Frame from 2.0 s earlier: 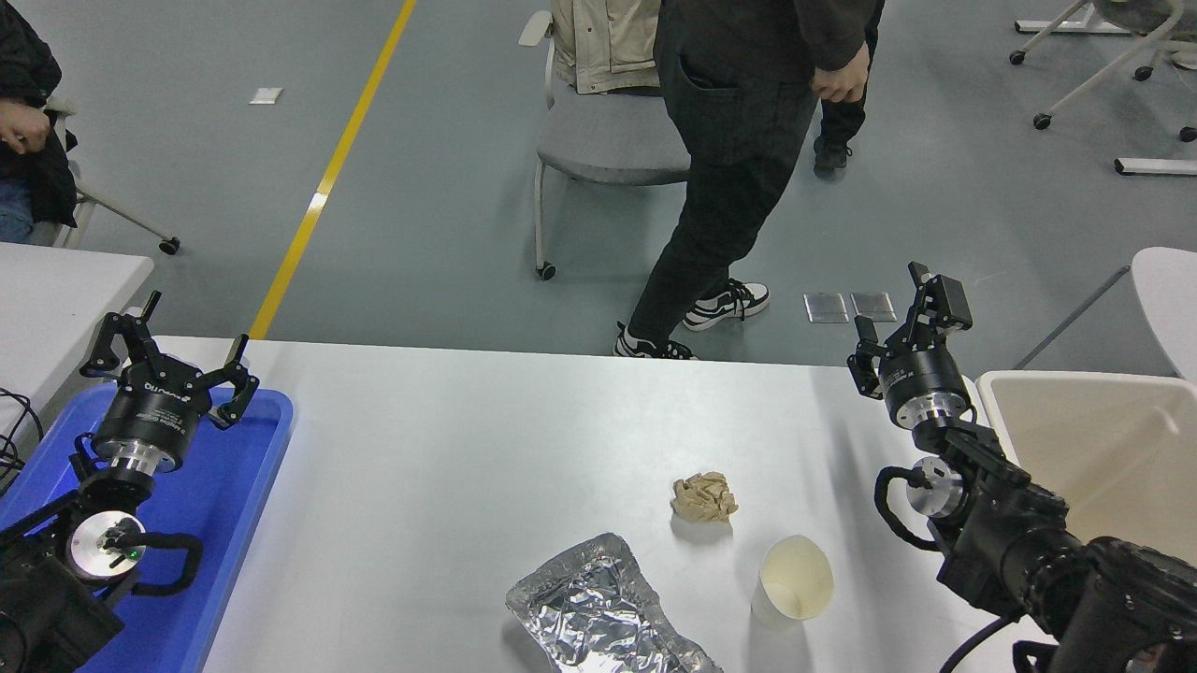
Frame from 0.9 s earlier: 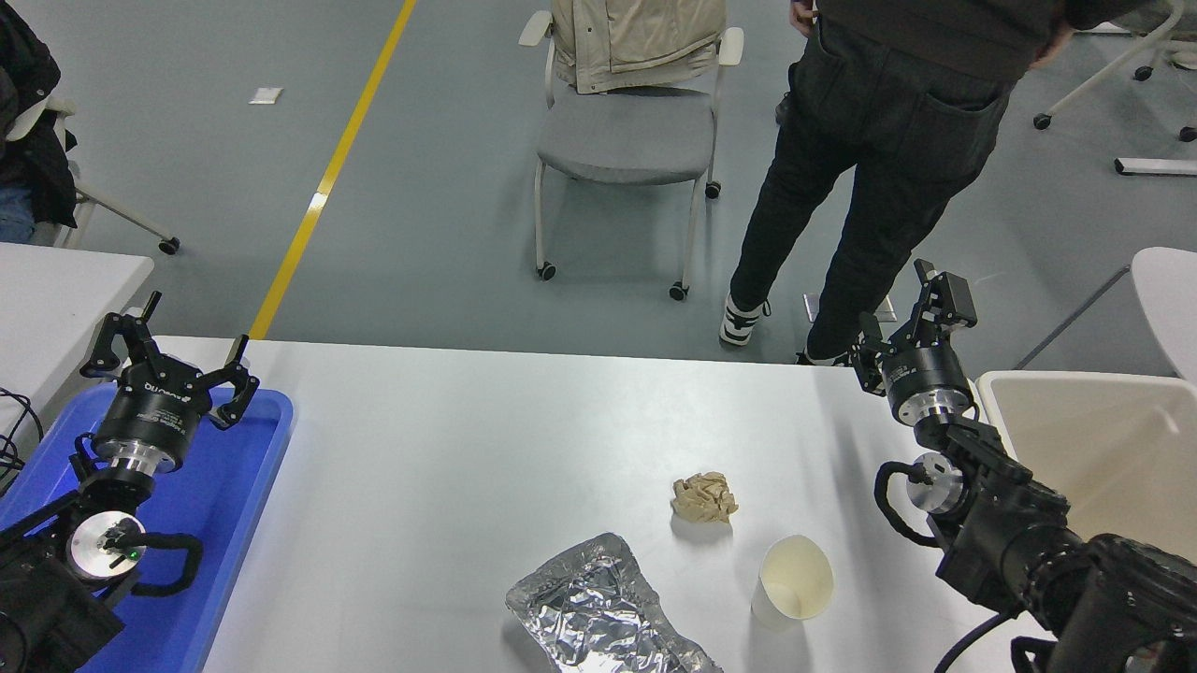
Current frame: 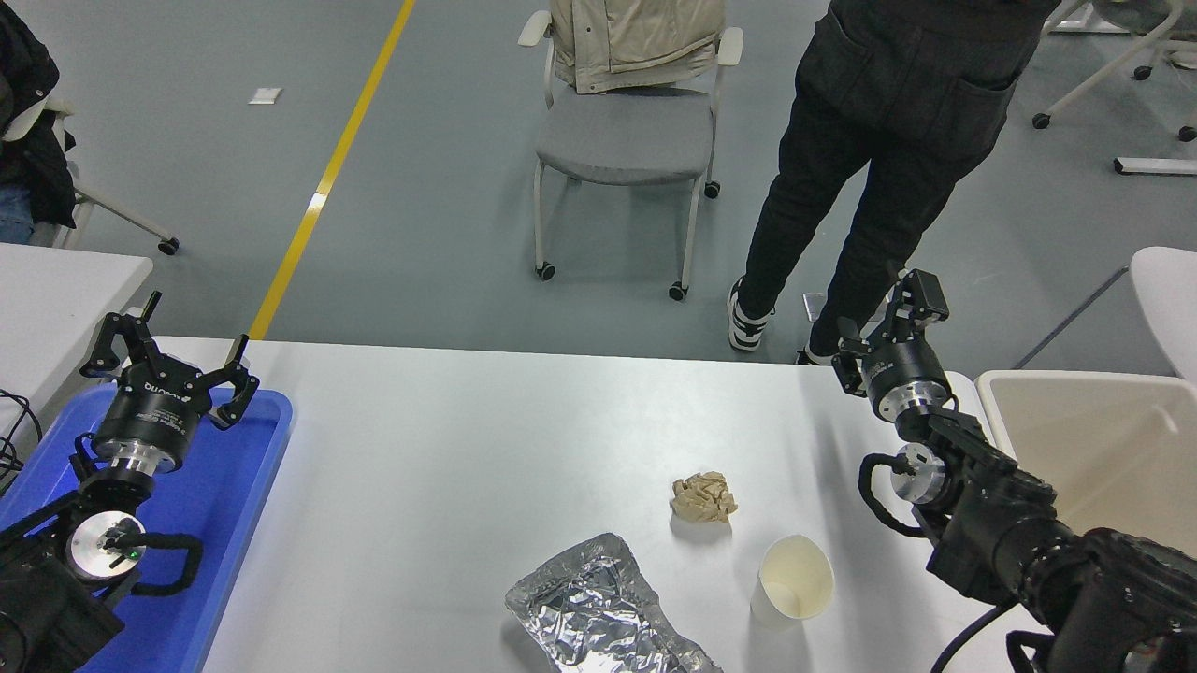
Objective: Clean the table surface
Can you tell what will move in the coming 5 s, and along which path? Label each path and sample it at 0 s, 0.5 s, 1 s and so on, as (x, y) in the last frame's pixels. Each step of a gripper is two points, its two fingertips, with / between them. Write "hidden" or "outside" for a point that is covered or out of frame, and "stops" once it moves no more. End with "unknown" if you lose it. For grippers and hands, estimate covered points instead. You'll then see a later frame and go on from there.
white paper cup: (793, 581) (793, 581) (793, 581) (793, 581) (793, 581) (793, 581) (793, 581) (793, 581) (793, 581) (784, 581) (793, 557)
robot's right gripper: (891, 259)/(846, 311) (837, 258)/(802, 316) (809, 270)/(793, 333) (783, 296)/(795, 353) (761, 378)/(812, 405) (771, 480)/(832, 473) (795, 563)/(854, 539) (789, 579)/(848, 555) (802, 571)/(802, 571) (793, 572)/(793, 572) (800, 548)/(800, 548)

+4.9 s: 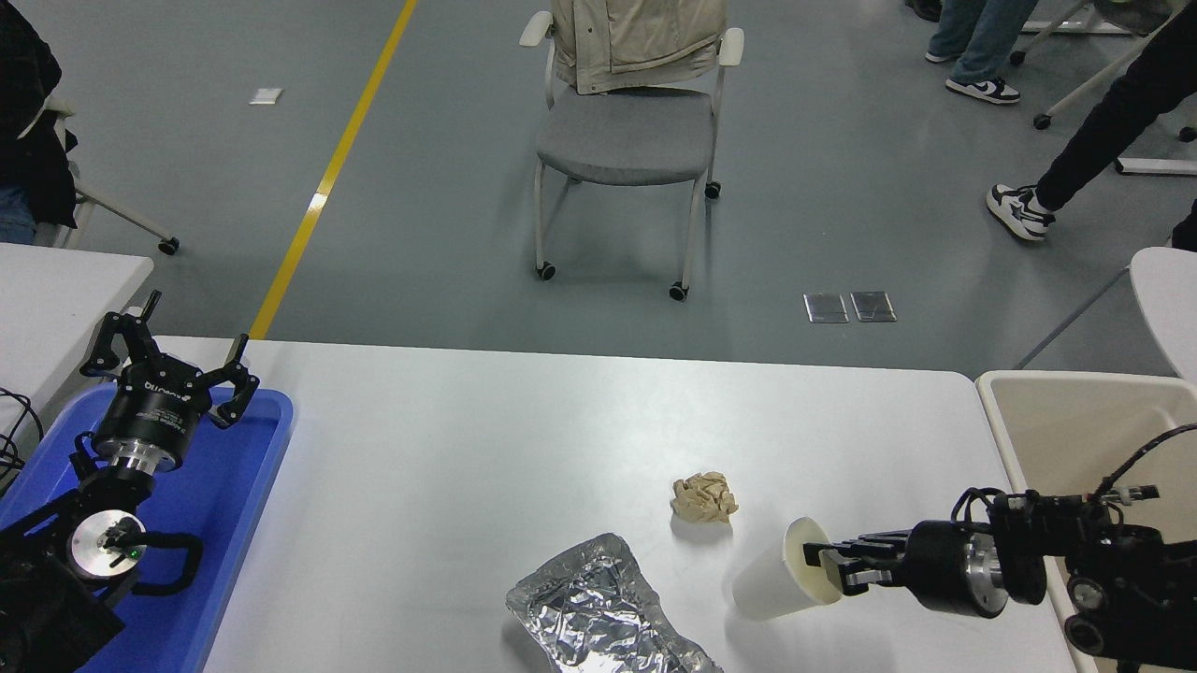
white paper cup: (787, 570) (813, 504) (889, 419) (963, 367) (1063, 353) (1150, 370) hidden hidden hidden (1186, 482) hidden
robot's right gripper: (797, 559)/(797, 559) (828, 490)/(828, 490) (901, 404)/(901, 404) (979, 341)/(979, 341) (1083, 335)/(1083, 335) outside outside outside outside outside outside

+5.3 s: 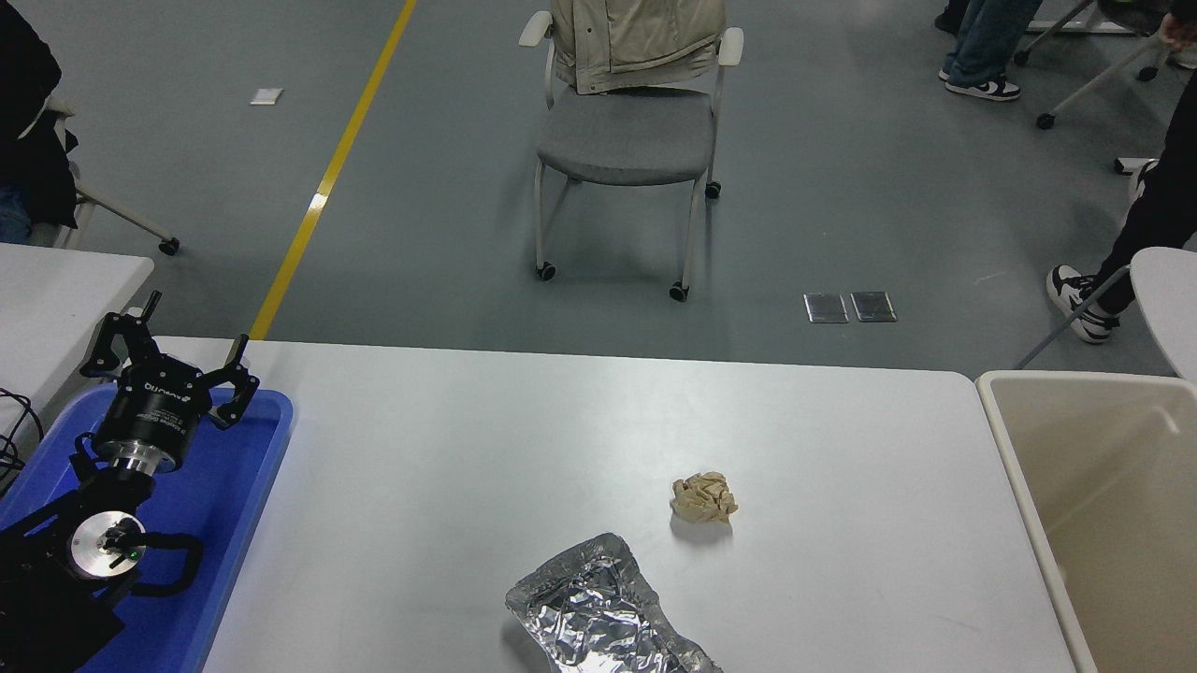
robot's right gripper: outside outside outside outside outside/(1184, 383) (1105, 310)/(1047, 367) (1032, 345)/(968, 389) (987, 355)/(927, 400) (897, 346)/(866, 406) (780, 449)/(808, 495) (731, 519)/(783, 543)

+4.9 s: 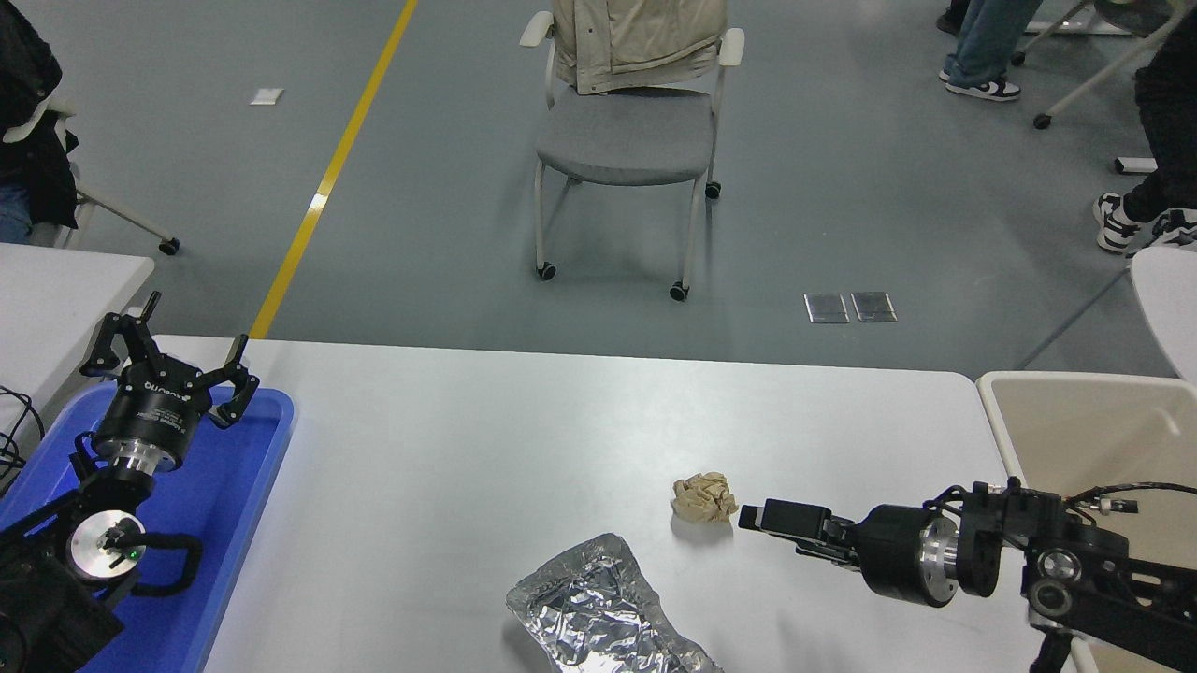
silver foil bag: (608, 617) (608, 617) (608, 617) (608, 617) (608, 617) (608, 617) (607, 616) (614, 597) (676, 508) (785, 396) (857, 348)
robot's right gripper: (737, 512)/(788, 538) (705, 537)/(762, 547) (677, 558)/(739, 550) (682, 616)/(743, 587) (664, 649)/(723, 614) outside/(713, 638) outside (683, 663)/(683, 663) (730, 566)/(730, 566) (840, 448)/(840, 448) (923, 415)/(923, 415)

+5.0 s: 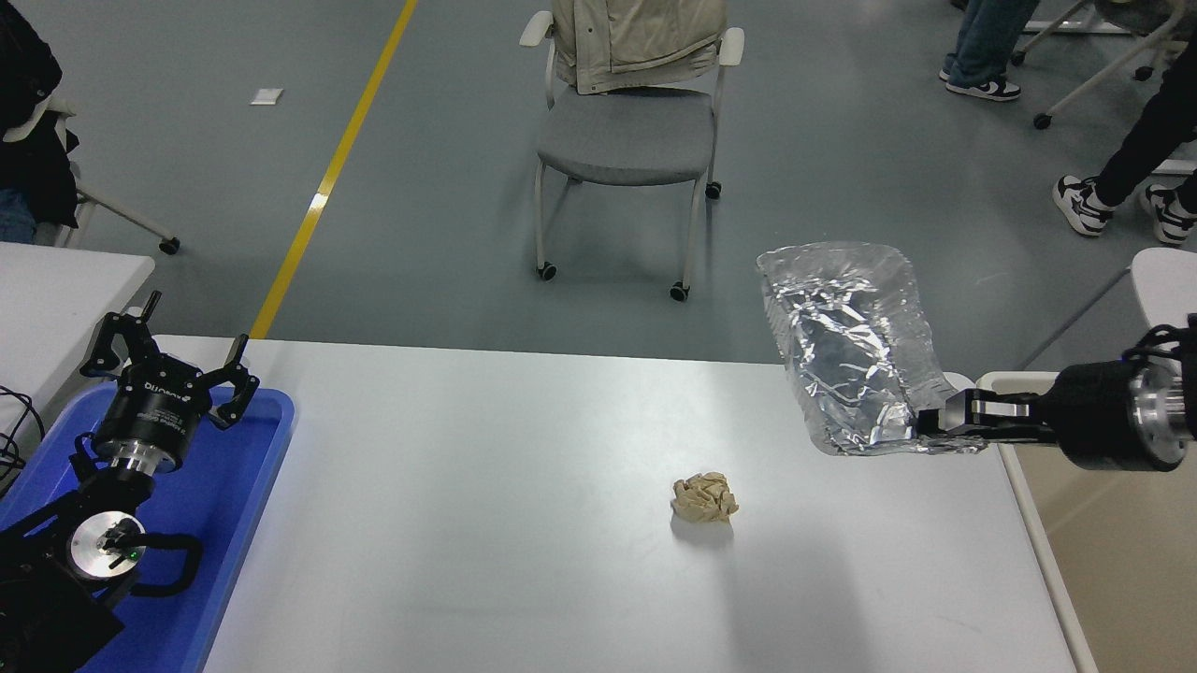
silver foil bag: (858, 348) (999, 325) (1043, 329) (1091, 342) (1130, 358) (1160, 424) (1170, 469) (1175, 494) (1093, 607) hidden hidden
robot's right gripper: (926, 415)/(926, 415) (1029, 404)/(1029, 404) (1079, 407)/(1079, 407) (1119, 417)/(1119, 417) (1169, 440)/(1169, 440) outside outside outside outside outside (1162, 367)/(1160, 436)

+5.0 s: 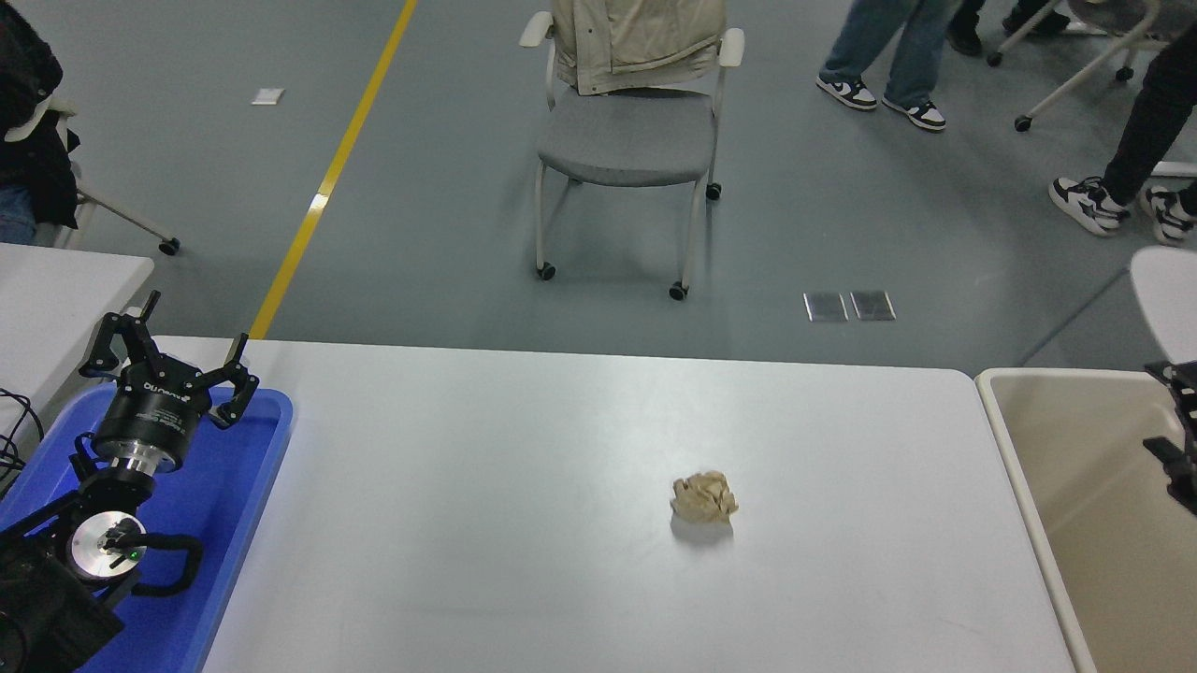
crumpled brown paper ball: (703, 497) (703, 497) (703, 497) (703, 497) (703, 497) (703, 497) (703, 497) (703, 497) (704, 497) (713, 493) (733, 471)
robot's right gripper: (1153, 361)/(1147, 430) (1027, 350)/(976, 407) (976, 344)/(921, 395) (867, 320)/(845, 379) (715, 421)/(760, 448) (656, 492)/(715, 465) (652, 508)/(704, 461) (655, 512)/(706, 463) (673, 505)/(694, 483) (691, 495)/(691, 495) (710, 477)/(710, 477)

